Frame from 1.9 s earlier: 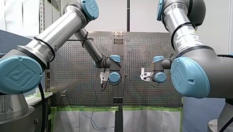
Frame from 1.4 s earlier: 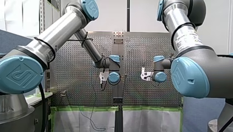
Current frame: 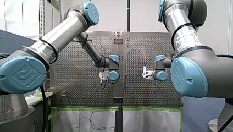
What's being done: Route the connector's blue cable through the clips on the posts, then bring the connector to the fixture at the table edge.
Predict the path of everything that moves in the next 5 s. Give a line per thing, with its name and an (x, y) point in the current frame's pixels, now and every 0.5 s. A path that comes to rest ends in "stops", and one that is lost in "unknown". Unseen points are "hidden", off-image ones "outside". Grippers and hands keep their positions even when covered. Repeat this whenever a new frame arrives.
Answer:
robot's left gripper: (115, 74) (116, 76) (116, 76) (116, 75) (116, 75) (117, 77) (117, 78) (119, 76) (123, 76) (122, 76) (124, 74)

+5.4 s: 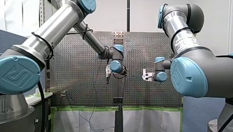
robot's left gripper: (124, 72) (123, 76) (124, 75) (123, 75) (125, 74) (130, 71) (125, 65) (119, 60) (114, 56) (108, 55) (103, 62)

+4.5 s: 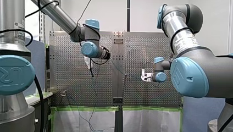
thin blue cable: (97, 90) (98, 90) (98, 89) (100, 87) (102, 83) (103, 81) (104, 80) (104, 80) (105, 80) stops
robot's left gripper: (108, 55) (103, 62) (102, 63) (101, 64) stops
robot's right gripper: (148, 77) (150, 75) (150, 67) (154, 59) (158, 49) (163, 41) (166, 47) (169, 56) (171, 55) (171, 55) (173, 56)

